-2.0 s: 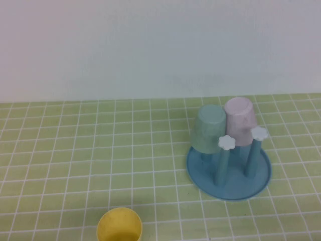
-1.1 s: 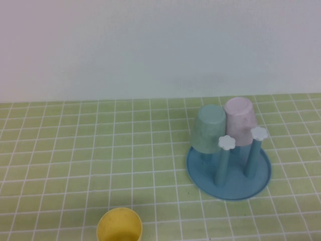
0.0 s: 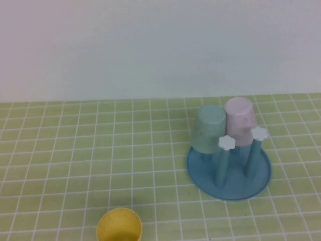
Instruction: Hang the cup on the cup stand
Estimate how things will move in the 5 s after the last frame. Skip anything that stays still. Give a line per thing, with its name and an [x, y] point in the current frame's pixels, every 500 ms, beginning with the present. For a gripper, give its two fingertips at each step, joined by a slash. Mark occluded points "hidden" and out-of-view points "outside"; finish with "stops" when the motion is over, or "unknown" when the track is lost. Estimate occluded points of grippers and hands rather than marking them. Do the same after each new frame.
robot's left gripper: outside outside [12, 159]/[12, 159] [79, 154]/[80, 154] [85, 155]/[85, 155] [85, 149]/[85, 149] [16, 96]/[16, 96] [48, 143]/[48, 143] [84, 196]/[85, 196] [92, 202]/[108, 211] [100, 211]/[113, 218]

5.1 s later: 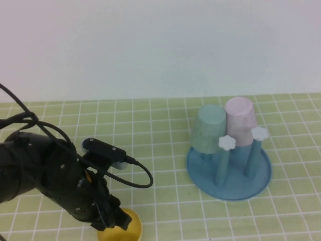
yellow cup: [120, 230] [141, 216] [209, 182] [215, 163] [212, 162] [209, 161] [208, 162] [211, 165] [208, 168] [203, 161] [197, 155]
robot's left gripper: [105, 215]/[110, 218] [126, 202]/[126, 202] [189, 170]/[189, 170] [192, 151]/[192, 151] [177, 155]/[177, 155] [186, 151]/[186, 151] [170, 145]/[180, 152] [154, 115]/[163, 126] [179, 150]/[186, 167] [182, 152]/[188, 169] [191, 165]/[191, 166]
robot's right gripper: outside [320, 182]/[320, 182] [308, 167]/[308, 167] [294, 200]/[297, 189] [241, 203]/[244, 158] [223, 200]/[227, 159] [223, 196]/[226, 162] [228, 199]/[232, 165] [220, 201]/[225, 168] [210, 196]/[215, 162] [208, 191]/[213, 158]

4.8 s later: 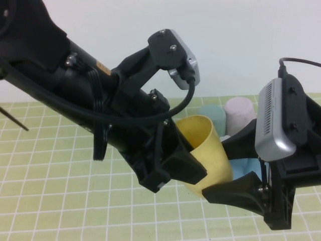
yellow cup: [201, 156] [193, 153] [168, 146] [193, 134] [217, 122] [242, 115] [268, 114] [286, 115] [299, 118] [303, 123] hidden
robot's left gripper: [187, 156]/[193, 171] [178, 164]/[179, 165] [161, 158]/[162, 158] [164, 185]/[164, 186] [197, 155]/[197, 155] [252, 123]/[252, 123] [274, 124]/[275, 125] [302, 129]/[302, 130] [305, 133]/[305, 133] [310, 138]/[312, 140] [305, 106]/[319, 119]
robot's right gripper: [208, 192]/[214, 159] [208, 195]/[216, 156] [236, 195]/[252, 155] [263, 185]/[292, 164] [299, 107]/[296, 153] [317, 94]/[298, 144] [317, 94]/[297, 145] [318, 94]/[298, 144] [317, 93]/[300, 143] [310, 104]/[298, 141] outside

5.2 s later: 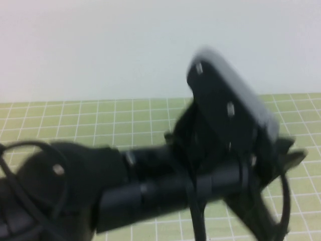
yellow cup: hidden hidden [315, 133] [258, 115] [246, 124] [234, 132] [223, 141] [226, 149] [231, 159] stops
robot's left gripper: [293, 144]/[294, 146] [188, 133]/[188, 133] [76, 120]/[76, 120] [22, 151]/[22, 151] [24, 166]/[24, 166] [24, 165]/[24, 165] [24, 165]/[24, 165] [25, 166]/[25, 166] [34, 191]/[34, 191] [33, 233]/[33, 233] [17, 197]/[17, 197]
robot's right gripper: outside outside [318, 116]/outside [241, 104]/[267, 89] [210, 120]/[232, 106] [209, 131]/[229, 118] [203, 134]/[226, 120] [200, 137]/[227, 119] [209, 126]/[215, 122] [274, 81]/[274, 81] outside

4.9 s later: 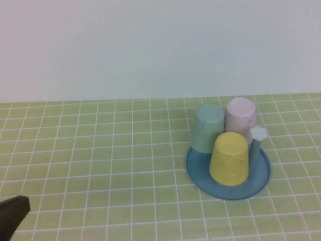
robot's left gripper: [19, 202]/[20, 202] [16, 193]/[16, 193] [25, 204]/[25, 204] outside outside outside outside stops

